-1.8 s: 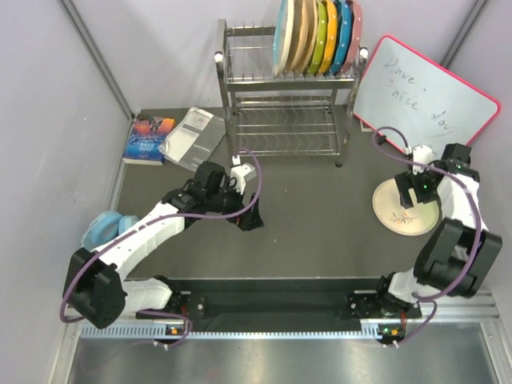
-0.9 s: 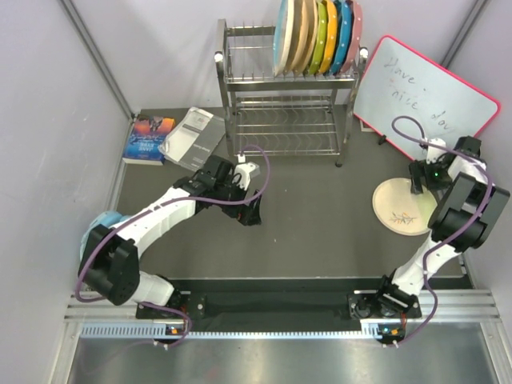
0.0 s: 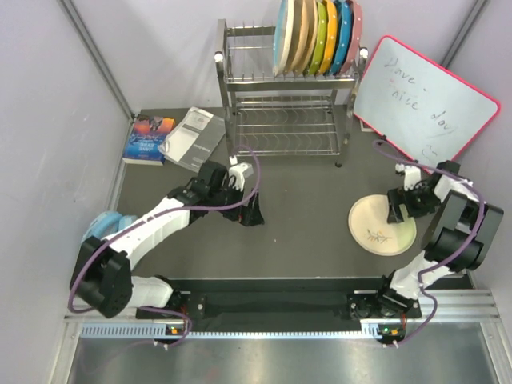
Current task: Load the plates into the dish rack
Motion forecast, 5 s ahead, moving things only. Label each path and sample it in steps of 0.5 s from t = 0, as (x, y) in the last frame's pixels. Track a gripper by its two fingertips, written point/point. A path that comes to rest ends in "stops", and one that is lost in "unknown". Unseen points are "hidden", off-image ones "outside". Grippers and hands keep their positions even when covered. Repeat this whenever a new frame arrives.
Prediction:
cream and green plate with twig pattern: (382, 225) (353, 234) (353, 234) (356, 233) (358, 231) (358, 225) (360, 217) (360, 214) (358, 212) (375, 181) (365, 143)
robot's left gripper: (245, 214)/(264, 222) (273, 237)/(291, 232) (316, 242)/(332, 234) (329, 246)/(343, 237) (329, 244)/(341, 235) (331, 241)/(340, 234) (339, 237)/(339, 237) (339, 238)/(340, 237) (335, 239)/(341, 234) (276, 213)/(293, 212) (226, 178)/(246, 187)
robot's right gripper: (388, 222)/(408, 216) (360, 221)/(379, 215) (370, 233)/(390, 228) (373, 231)/(387, 233) (376, 226)/(387, 232) (375, 217)/(386, 225) (367, 211)/(377, 215) (367, 211)/(371, 215) (365, 213)/(365, 213) (379, 189)/(380, 189) (376, 140)/(377, 138)

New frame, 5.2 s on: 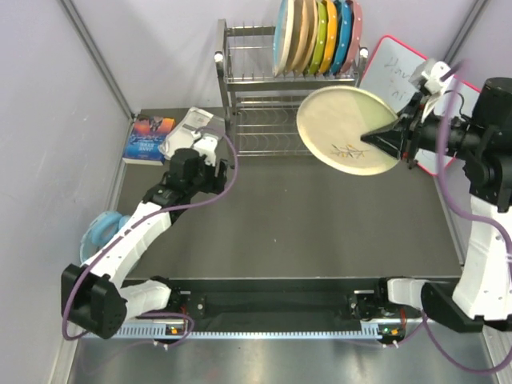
cream and green plate with twig pattern: (350, 130) (320, 58) (276, 23) (283, 16) (259, 23) (252, 28) (260, 29) (268, 28) (265, 31) stops
robot's left gripper: (204, 173)/(225, 179) (175, 166)/(198, 166) (168, 170)/(190, 167) (174, 184)/(193, 179) (178, 189)/(197, 184) (180, 191)/(199, 187) (182, 193)/(201, 190) (183, 195)/(201, 191) (184, 197)/(202, 193) stops
robot's right gripper: (363, 133)/(364, 131) (309, 41)/(312, 39) (264, 23)/(268, 23) (285, 17)/(288, 18) (260, 34)/(263, 34) (255, 45)/(258, 44) (260, 31)/(263, 31) (269, 32)/(272, 32) (268, 40)/(271, 40) (268, 43)/(271, 42) (265, 30)/(273, 30)

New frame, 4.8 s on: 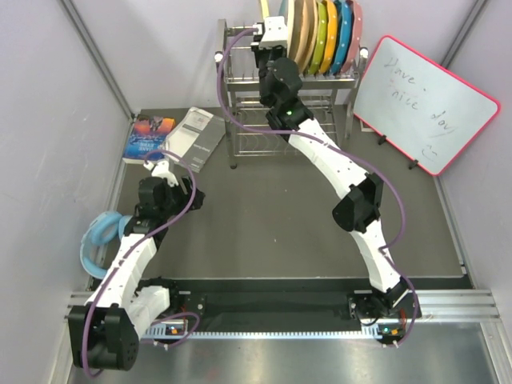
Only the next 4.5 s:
robot's left gripper: (185, 198)/(203, 194) (185, 197)/(203, 193) (181, 187)/(200, 184) (172, 162)/(194, 162) (194, 75)/(194, 75) (257, 49)/(257, 49) (269, 38)/(269, 38) (275, 28)/(275, 28) (186, 46)/(222, 60) (147, 122)/(181, 125)
robot's right gripper: (267, 32)/(274, 32) (264, 25)/(278, 24) (295, 1)/(320, 2) (326, 11)/(358, 10) (314, 63)/(349, 52) (325, 99)/(353, 94) (325, 110)/(351, 107) (326, 111)/(352, 109) (328, 119)/(359, 115) (346, 140)/(378, 136)

